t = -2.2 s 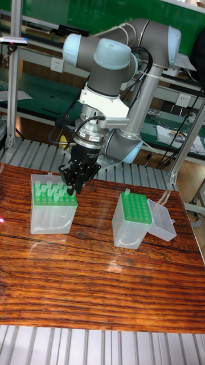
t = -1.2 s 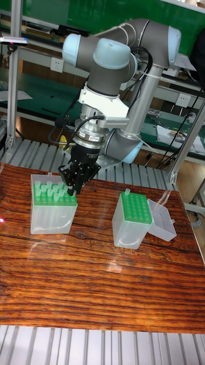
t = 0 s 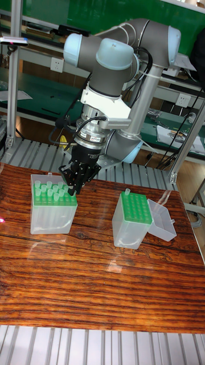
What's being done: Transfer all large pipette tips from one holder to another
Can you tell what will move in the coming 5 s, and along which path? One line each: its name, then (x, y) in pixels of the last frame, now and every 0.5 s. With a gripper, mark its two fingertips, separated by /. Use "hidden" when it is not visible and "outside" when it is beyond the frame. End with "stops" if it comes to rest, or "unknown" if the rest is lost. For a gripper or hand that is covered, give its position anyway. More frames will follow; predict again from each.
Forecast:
large translucent pipette tip: (70, 205) (70, 205) (70, 204) (71, 203) (71, 201) (71, 200) (71, 199) (71, 197) (72, 197) (73, 196) (73, 195)
black two-finger gripper: (71, 195)/(78, 193) (71, 194)/(78, 192) (72, 193)/(77, 191) (72, 191)/(77, 190) (73, 190)/(78, 188) (73, 188)/(78, 187) (73, 187)/(78, 185) (73, 185)/(79, 184) (74, 184)/(79, 183) (75, 183)/(80, 182) (75, 183)/(81, 182)

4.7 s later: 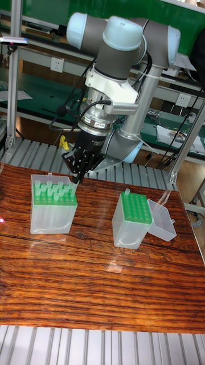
large translucent pipette tip: (73, 195) (73, 195) (74, 194) (74, 192) (74, 190) (75, 187) (75, 185) (76, 184) (76, 182) (77, 180) (78, 178)
black two-finger gripper: (75, 183)/(80, 182) (75, 182)/(81, 181) (76, 181)/(81, 180) (76, 179)/(82, 178) (76, 177)/(82, 176) (77, 175)/(82, 174) (77, 173)/(83, 172) (78, 171)/(84, 170) (78, 169)/(84, 169) (79, 167)/(85, 167) (80, 165)/(86, 165)

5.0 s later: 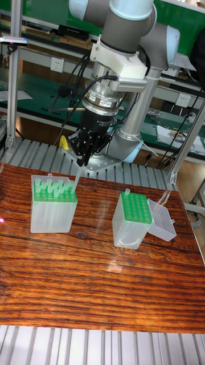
large translucent pipette tip: (78, 178) (78, 177) (79, 175) (81, 174) (82, 173) (83, 172) (84, 170) (86, 169) (92, 167) (97, 164) (106, 163)
clear tip box with green rack: (53, 205) (53, 204) (53, 204) (55, 206) (55, 206) (55, 206) (56, 207) (56, 207) (58, 209) (59, 210) (60, 211)
black two-finger gripper: (80, 165)/(86, 165) (81, 164)/(87, 163) (82, 163)/(88, 162) (84, 161)/(90, 160) (86, 160)/(91, 159) (87, 158)/(93, 158) (89, 156)/(94, 156) (91, 155)/(96, 155) (96, 153)/(102, 152) (102, 150)/(107, 150) (110, 148)/(115, 148)

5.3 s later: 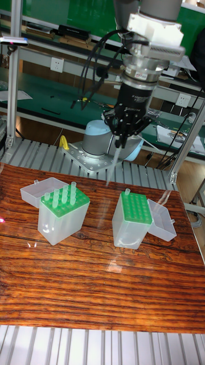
large translucent pipette tip: (114, 164) (122, 166) (130, 169) (131, 171) (127, 173) (122, 175) (120, 177) (121, 179) (123, 179) (129, 179) (138, 178)
black two-finger gripper: (117, 147)/(123, 148) (125, 149)/(131, 149) (133, 150)/(138, 151) (134, 153)/(140, 154) (130, 155)/(136, 156) (126, 157)/(132, 158) (124, 160)/(130, 161) (125, 162)/(130, 163) (126, 162)/(132, 163) (133, 162)/(138, 163) (142, 161)/(148, 162)

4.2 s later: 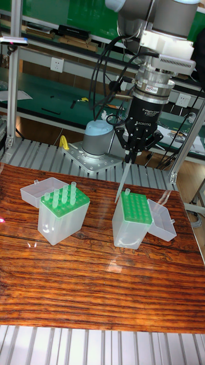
large translucent pipette tip: (124, 179) (133, 178) (142, 178) (148, 176) (148, 174) (149, 172) (148, 171) (147, 170) (146, 170) (145, 171) (144, 173)
black two-finger gripper: (127, 162)/(133, 163) (137, 162)/(142, 162) (146, 161)/(151, 162) (152, 160)/(157, 161) (152, 157)/(158, 158) (153, 155)/(158, 155) (152, 154)/(158, 154) (151, 153)/(157, 154) (150, 152)/(156, 153) (149, 153)/(155, 154) (149, 155)/(154, 156)

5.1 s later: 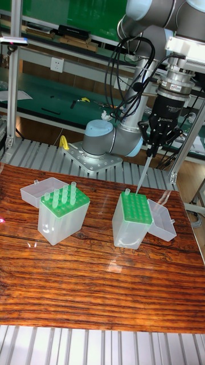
large translucent pipette tip: (144, 173) (144, 174) (144, 174) (144, 175) (144, 176) (143, 176) (143, 177) (143, 177) (143, 177) (143, 178) (139, 189)
black two-finger gripper: (149, 156)/(154, 157) (149, 157)/(154, 157) (149, 157)/(154, 158) (149, 158)/(154, 159) (149, 159)/(154, 159) (148, 159)/(154, 160) (148, 160)/(153, 160) (147, 160)/(154, 161) (147, 160)/(154, 161) (147, 162)/(154, 162) (147, 163)/(154, 164)

